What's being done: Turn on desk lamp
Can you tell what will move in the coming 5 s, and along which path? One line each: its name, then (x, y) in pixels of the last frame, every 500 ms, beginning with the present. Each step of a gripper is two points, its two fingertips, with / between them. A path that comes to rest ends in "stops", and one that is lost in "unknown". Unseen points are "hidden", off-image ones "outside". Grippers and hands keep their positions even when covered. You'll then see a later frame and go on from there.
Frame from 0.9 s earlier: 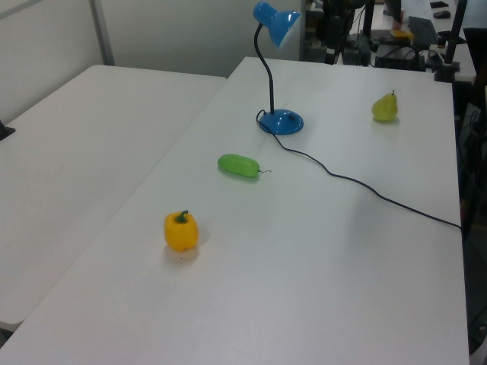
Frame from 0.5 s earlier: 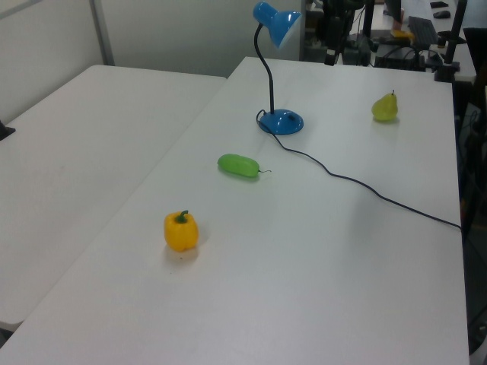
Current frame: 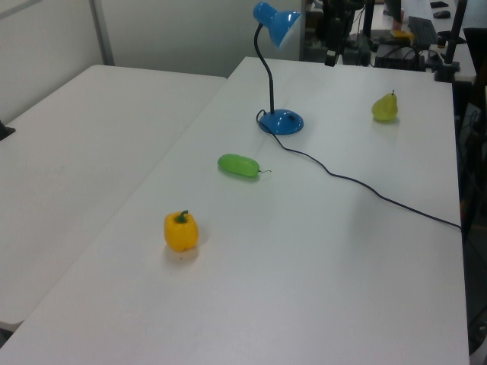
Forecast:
gripper: (338, 54)/(329, 66) (334, 63)/(331, 67) (334, 65)/(332, 67) (333, 68)/(333, 68) (335, 76)/(335, 76) (327, 87)/(327, 88) (318, 98)/(318, 98) (309, 100)/(309, 100) (300, 100)/(300, 100) (297, 106)/(297, 106) (292, 110)/(291, 110)

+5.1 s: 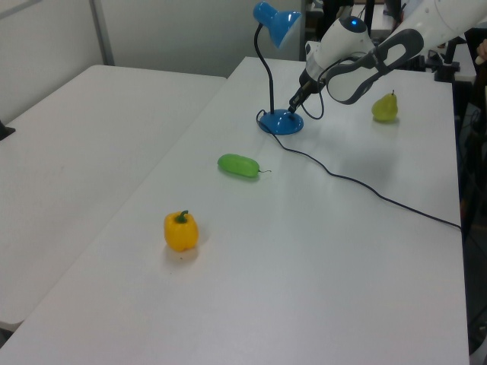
gripper: (292, 111)/(292, 111) (292, 113)/(292, 113) (291, 113)/(291, 113) (291, 113)/(291, 113) (290, 113)/(290, 114) (290, 112)/(290, 112) (310, 112)/(306, 116) (346, 88)/(335, 101) (355, 66)/(341, 79) (344, 66)/(335, 79) (334, 60)/(329, 73)

